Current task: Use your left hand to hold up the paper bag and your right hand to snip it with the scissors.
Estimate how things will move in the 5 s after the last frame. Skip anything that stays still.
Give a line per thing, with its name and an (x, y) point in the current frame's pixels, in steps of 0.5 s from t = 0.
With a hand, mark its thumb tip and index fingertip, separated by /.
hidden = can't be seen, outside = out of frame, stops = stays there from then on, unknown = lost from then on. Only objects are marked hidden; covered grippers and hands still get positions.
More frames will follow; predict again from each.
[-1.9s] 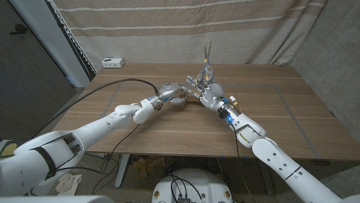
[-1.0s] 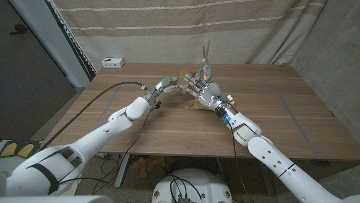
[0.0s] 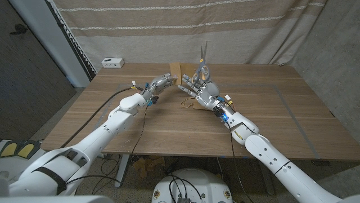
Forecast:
brown paper bag: (183, 73) (184, 71) (185, 68) (186, 65) (185, 62) (184, 60) (184, 59) (184, 58) (184, 59) stops
grey and yellow scissors: (202, 67) (202, 69) (202, 71) (202, 73) (201, 77) (200, 79) (199, 81) (197, 83) (196, 84) (195, 84) (193, 85)
left hand: (174, 81)/(170, 75) (175, 78)/(173, 74) (175, 76)/(175, 73) (176, 73)/(178, 72) (177, 70)/(179, 69) (176, 68)/(178, 67) (175, 68)/(177, 66) (174, 67)/(176, 65) (174, 67)/(177, 65) stops
right hand: (204, 73)/(184, 76) (205, 75)/(184, 78) (205, 77)/(184, 81) (205, 79)/(184, 83) (204, 82)/(184, 88) (204, 84)/(184, 92) (203, 87)/(184, 95) (201, 88)/(183, 98) (200, 88)/(182, 99) (199, 89)/(182, 100) (197, 89)/(180, 100)

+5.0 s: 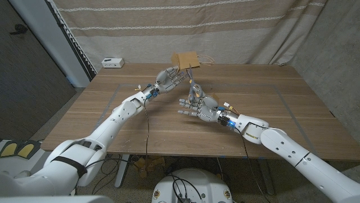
right hand: (197, 89)/(180, 100) (196, 88)/(179, 100) (195, 88)/(179, 99) (194, 87)/(179, 99) (193, 87)/(178, 98) (193, 87)/(178, 98) (193, 88)/(177, 98) (192, 89)/(177, 99) (191, 90)/(179, 100) (188, 92)/(182, 102) (187, 93)/(185, 104)

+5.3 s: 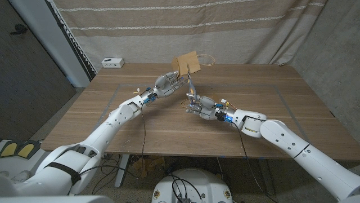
right hand: (187, 94)/(187, 105) (187, 95)/(189, 105) (187, 96)/(189, 106) (187, 96)/(187, 106) (188, 97)/(184, 107) (189, 98)/(183, 107) (188, 100)/(182, 108) stops

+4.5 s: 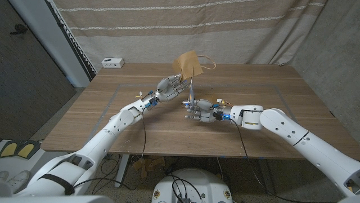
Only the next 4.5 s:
brown paper bag: (188, 65) (187, 65) (185, 64) (185, 66) (184, 68) (183, 65) (181, 63) (180, 61) stops
grey and yellow scissors: (192, 91) (191, 90) (190, 90) (189, 89) (188, 89) (187, 86) (186, 85) (185, 86) (186, 88) (188, 89)
left hand: (177, 76)/(181, 75) (176, 76)/(179, 75) (175, 77)/(178, 75) (174, 76)/(177, 74) (173, 75)/(177, 73) (172, 73)/(175, 71) (171, 71)/(174, 69) (169, 70)/(172, 68) stops
right hand: (187, 101)/(183, 103) (186, 100)/(182, 101) (185, 99)/(182, 100) (183, 98)/(180, 102) (181, 96)/(178, 104) (181, 93)/(177, 102) (180, 92)/(176, 101) (179, 93)/(174, 102) (180, 94)/(175, 103) (181, 95)/(176, 105)

